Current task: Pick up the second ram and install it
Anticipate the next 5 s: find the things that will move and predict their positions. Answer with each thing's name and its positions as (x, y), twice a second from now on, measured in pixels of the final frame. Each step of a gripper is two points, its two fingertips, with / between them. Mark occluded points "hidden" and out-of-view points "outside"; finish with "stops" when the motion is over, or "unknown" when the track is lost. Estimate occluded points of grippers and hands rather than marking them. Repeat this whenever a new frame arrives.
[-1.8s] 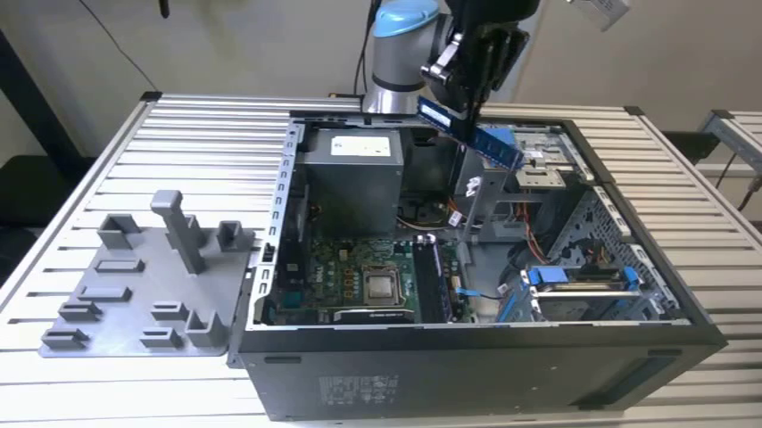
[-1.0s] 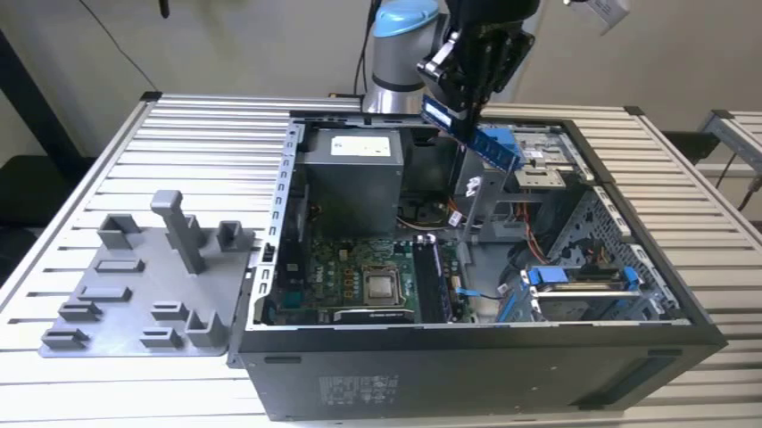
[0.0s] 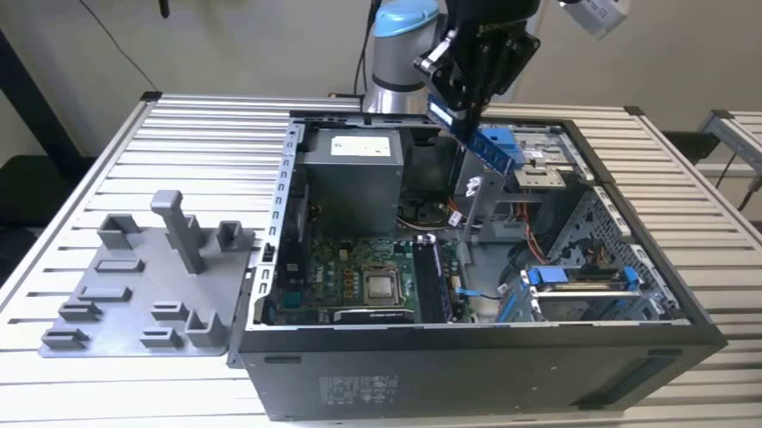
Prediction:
RAM stick: (470, 137) (470, 138) (470, 140) (469, 141) (468, 142) (466, 145) (465, 148) (463, 151) (461, 154) (458, 158) (458, 165)
gripper: (465, 132)/(461, 133) (465, 132)/(462, 134) (466, 133)/(462, 134) (466, 134)/(462, 135) (464, 136)/(460, 136) (463, 138)/(459, 139) (463, 141)/(459, 141) (463, 145)/(458, 145) (462, 148)/(458, 148) (460, 151)/(456, 151) (458, 157)/(454, 157)

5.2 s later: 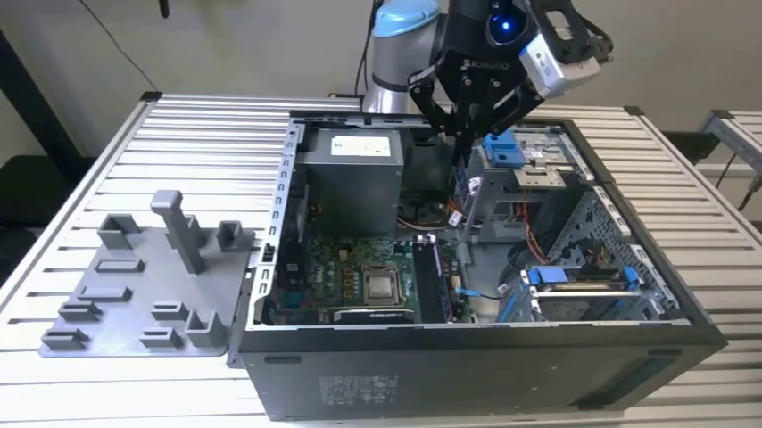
RAM stick: (458, 168) (458, 175) (457, 180) (457, 181) (457, 182) (456, 185) (456, 188) (455, 193) (455, 197) (453, 202) (452, 209)
gripper: (460, 160)/(455, 160) (459, 167)/(455, 167) (458, 172)/(454, 172) (458, 172)/(454, 172) (458, 173)/(454, 173) (457, 176)/(453, 176) (456, 179)/(452, 179) (455, 182)/(451, 182) (455, 185)/(451, 185) (454, 189)/(450, 189) (452, 194)/(448, 194)

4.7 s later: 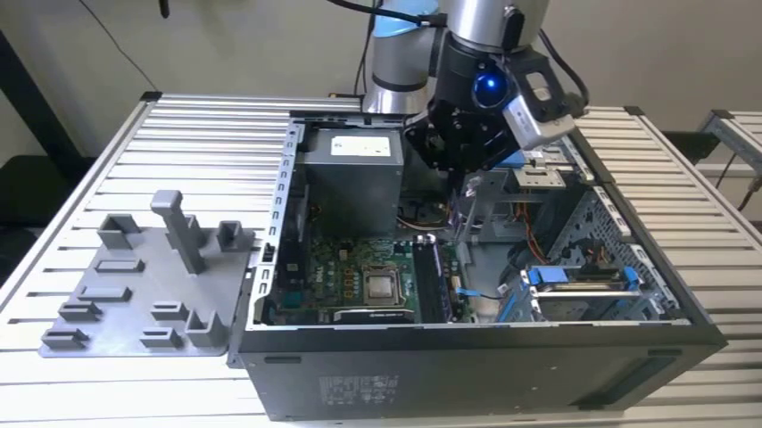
RAM stick: (452, 204) (451, 211) (449, 218) (448, 225) (447, 232) (445, 239) (444, 244) (441, 250) (437, 256) (435, 261) (432, 266)
gripper: (453, 191)/(449, 191) (452, 196)/(448, 196) (450, 201)/(446, 201) (447, 207)/(444, 207) (446, 213)/(442, 214) (445, 222)/(441, 222) (444, 227)/(440, 227) (441, 232)/(438, 232) (437, 238)/(434, 238) (435, 247)/(432, 247) (433, 253)/(430, 253)

